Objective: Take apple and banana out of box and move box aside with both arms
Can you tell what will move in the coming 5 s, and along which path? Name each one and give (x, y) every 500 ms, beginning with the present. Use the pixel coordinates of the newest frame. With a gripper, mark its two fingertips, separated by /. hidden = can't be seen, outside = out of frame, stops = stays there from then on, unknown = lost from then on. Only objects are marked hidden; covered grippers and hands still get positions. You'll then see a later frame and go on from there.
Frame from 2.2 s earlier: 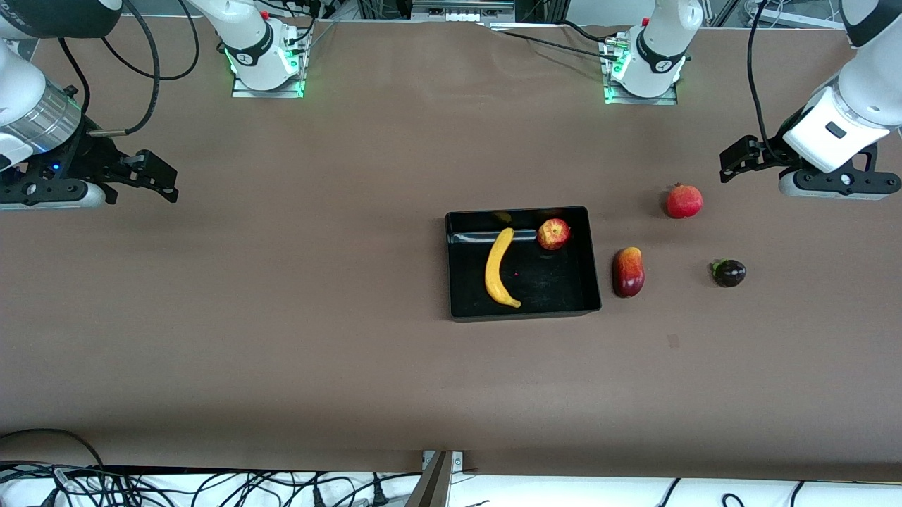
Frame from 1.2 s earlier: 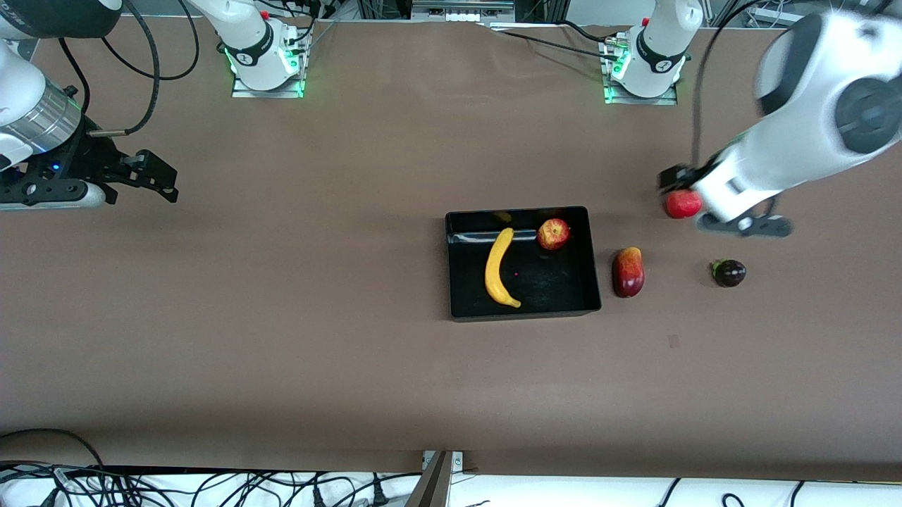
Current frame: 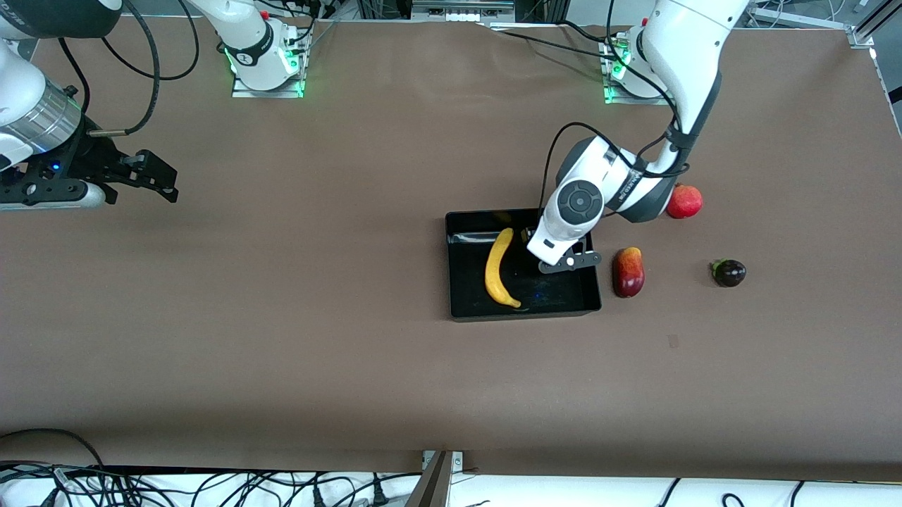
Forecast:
yellow banana: (499, 269) (502, 268) (502, 268) (502, 268) (502, 268) (502, 268) (502, 268) (502, 268) (502, 268) (505, 269) (534, 278)
robot's left gripper: (535, 239)/(571, 232) (538, 236)/(564, 230) (572, 236)/(600, 231) (638, 234)/(665, 235) (636, 222)/(663, 225) (626, 225)/(669, 234) (530, 258)/(570, 262) (481, 271)/(517, 273) (477, 270)/(513, 273) (481, 270)/(506, 272) (502, 283)/(516, 284)

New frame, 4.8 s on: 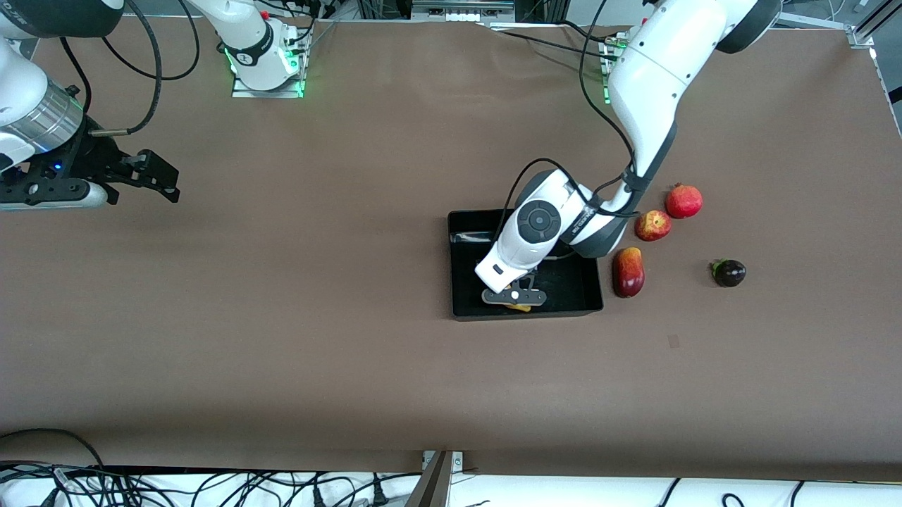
yellow banana: (509, 272) (576, 287) (628, 299) (674, 308) stops
robot's left gripper: (492, 278)/(506, 279) (555, 288)/(571, 289) (659, 294)/(674, 298) (662, 303)/(681, 309) (664, 299)/(708, 312) (687, 248)/(742, 255) (734, 221)/(791, 226) (732, 204)/(788, 208) stops
robot's right gripper: (121, 197)/(175, 195) (121, 197)/(175, 195) (121, 197)/(175, 195) (123, 196)/(177, 195) (124, 196)/(179, 195) (124, 196)/(179, 195) (124, 196)/(179, 195) (148, 210)/(200, 207) (276, 237)/(321, 231) (421, 243)/(460, 245) (445, 246)/(475, 249)

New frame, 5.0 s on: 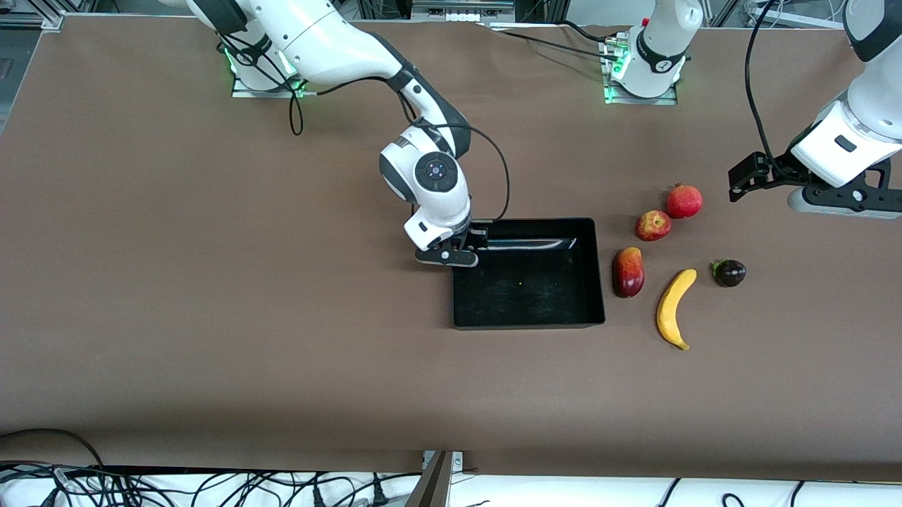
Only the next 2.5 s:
black plastic box: (527, 273) (519, 273) (471, 293) (405, 287) (338, 276) (271, 266)
robot's right gripper: (443, 246)/(475, 249) (444, 257)/(449, 258) (394, 268)/(396, 268) (272, 277)/(274, 277) (214, 256)/(215, 255) (200, 244)/(211, 244)

